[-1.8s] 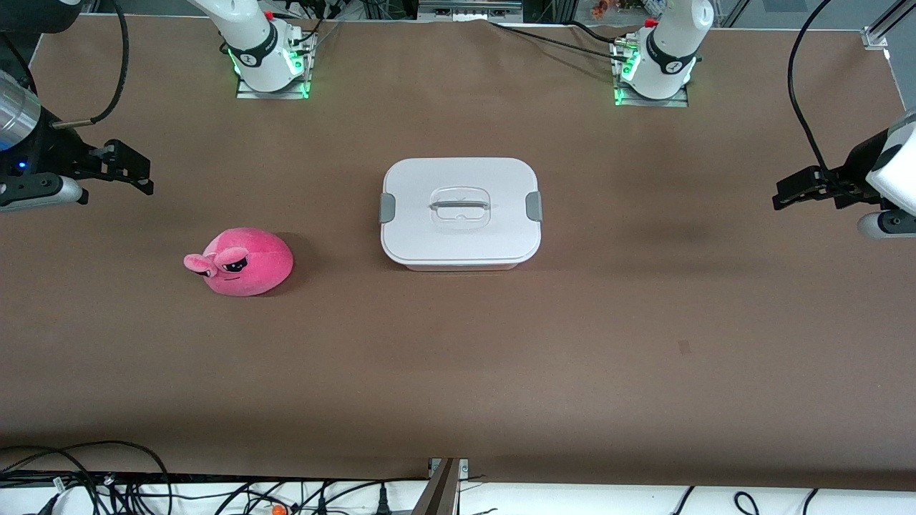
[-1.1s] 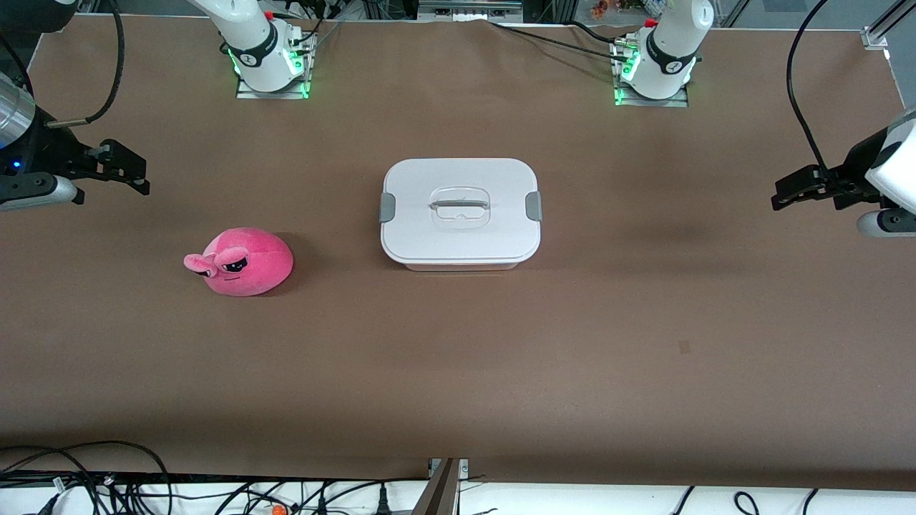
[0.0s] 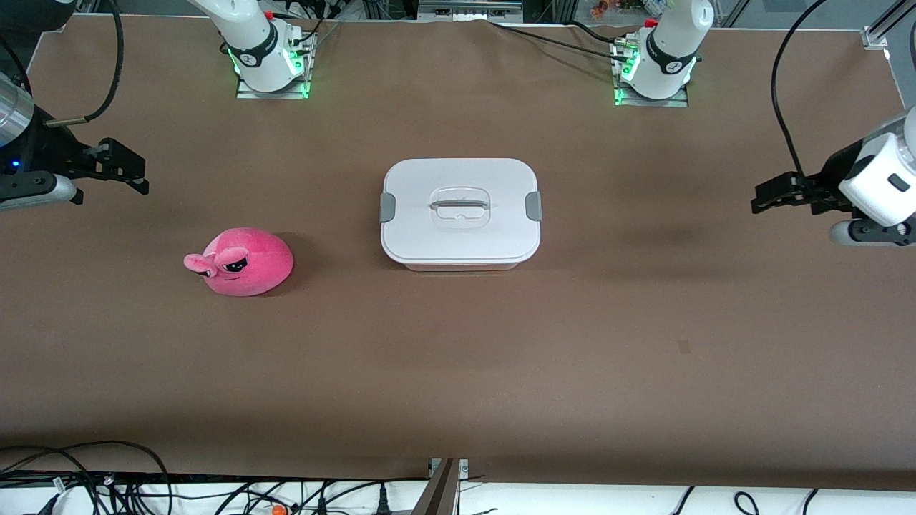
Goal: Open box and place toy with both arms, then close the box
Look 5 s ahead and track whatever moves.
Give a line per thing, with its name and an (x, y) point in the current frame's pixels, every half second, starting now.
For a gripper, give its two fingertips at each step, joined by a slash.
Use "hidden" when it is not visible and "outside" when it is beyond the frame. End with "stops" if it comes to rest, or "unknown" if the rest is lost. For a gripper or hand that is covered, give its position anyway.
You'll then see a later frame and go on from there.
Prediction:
robot's left gripper: (752, 207)/(807, 208) (647, 192)/(699, 206) (535, 156)/(577, 185) (499, 168)/(524, 207) (464, 169)/(479, 210) (455, 177)/(465, 215) (457, 179)/(465, 217) (461, 184)/(468, 222) (460, 195)/(466, 220) (458, 201)/(458, 205) (461, 193)/(462, 196)

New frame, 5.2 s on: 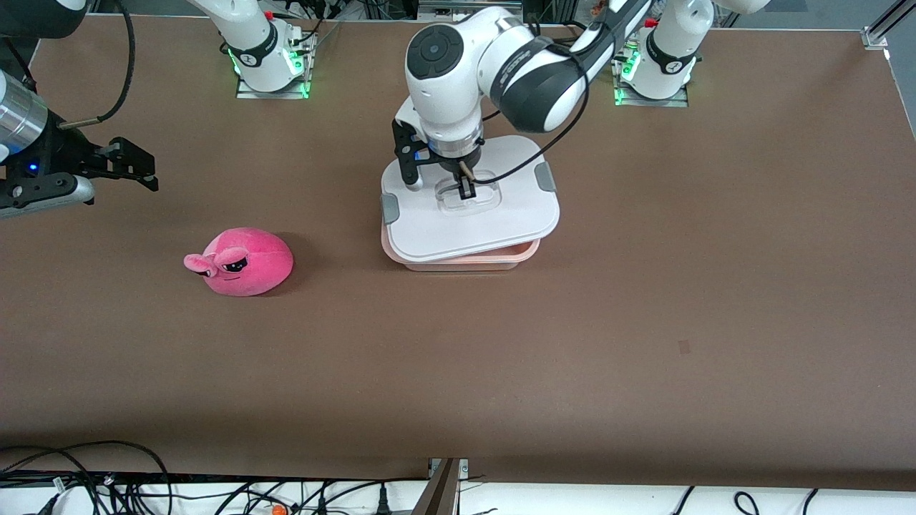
white box lid with grey clips: (469, 199) (571, 248) (692, 272) (746, 257) (759, 255) stops
robot's left gripper: (467, 185)/(468, 189) (572, 227)/(574, 230) (701, 259)/(705, 262) (756, 246)/(760, 248) (784, 245)/(787, 248) (777, 245)/(780, 247) stops
robot's right gripper: (95, 198)/(153, 186) (94, 200)/(153, 187) (99, 205)/(157, 192) (139, 237)/(188, 225) (179, 259)/(222, 250) (187, 251)/(229, 243) (181, 247)/(224, 238) (183, 242)/(225, 232) (191, 248)/(232, 238) (193, 256)/(233, 247) (211, 257)/(224, 254)

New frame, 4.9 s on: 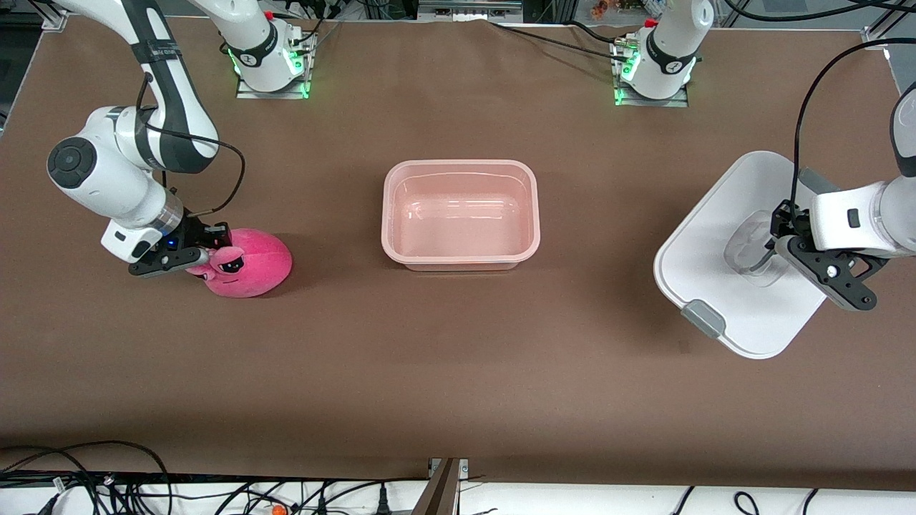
pink plush toy: (242, 263) (242, 265) (247, 260) (302, 231) (354, 206) (395, 198) (414, 204) (426, 213) (439, 220) (453, 224) (468, 226)
robot's right gripper: (207, 257)/(228, 253) (217, 259)/(219, 258) (219, 254)/(222, 253) (272, 227)/(275, 225) (360, 181)/(361, 179) (411, 180)/(412, 178) (423, 190)/(423, 187) (435, 205)/(435, 202) (449, 213)/(450, 211) (462, 229)/(466, 215) (476, 219)/(494, 189)

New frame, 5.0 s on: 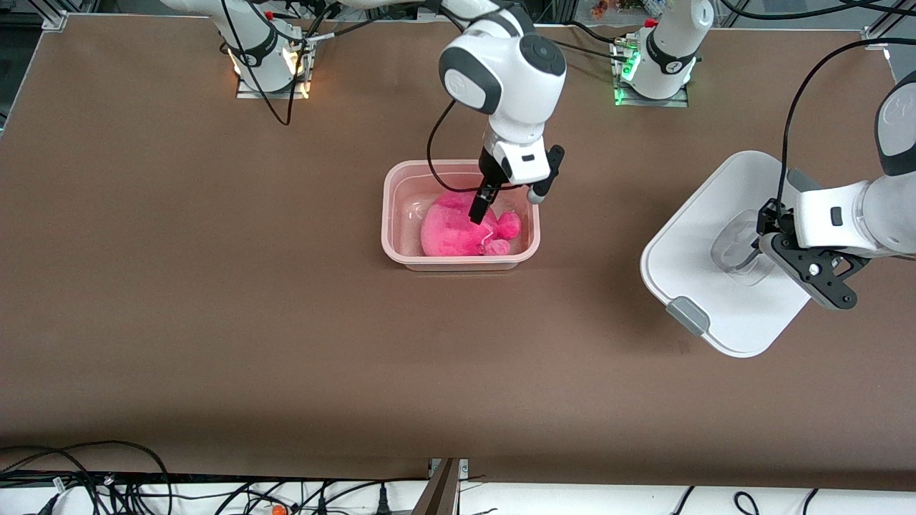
white box lid with grey clips: (741, 253) (723, 252) (635, 243) (522, 224) (459, 210) stops
robot's left gripper: (757, 243)/(761, 246) (737, 241)/(740, 244) (643, 233)/(645, 237) (522, 209)/(522, 212) (461, 201)/(461, 204) (459, 200)/(459, 203) (465, 205)/(464, 208) (462, 203)/(462, 206) (458, 201)/(458, 204) (454, 197)/(455, 214) (472, 197)/(489, 239)
robot's right gripper: (476, 221)/(493, 191) (404, 227)/(444, 199) (270, 212)/(329, 189) (157, 168)/(214, 156) (132, 170)/(190, 164) (128, 162)/(187, 156) stops

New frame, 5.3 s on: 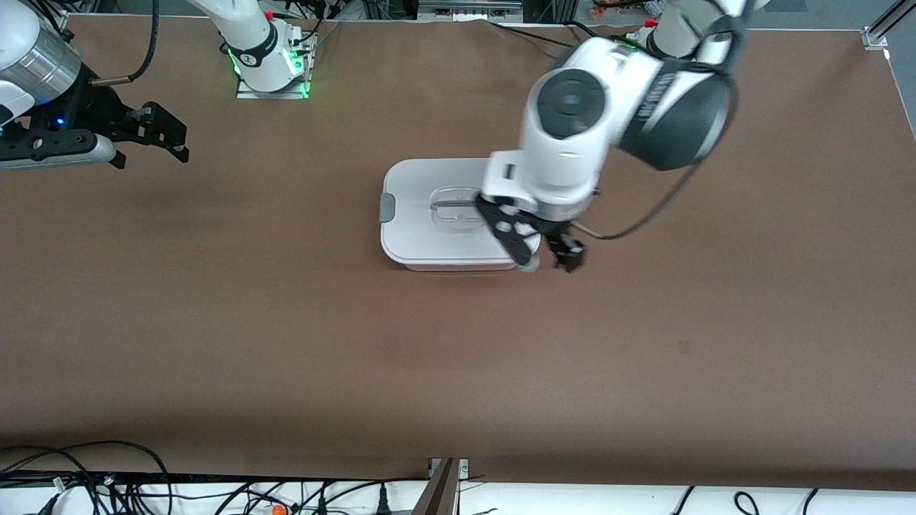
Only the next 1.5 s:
robot's left gripper: (534, 225)/(567, 264) (673, 263)/(724, 296) (789, 235)/(853, 255) (769, 193)/(828, 199)

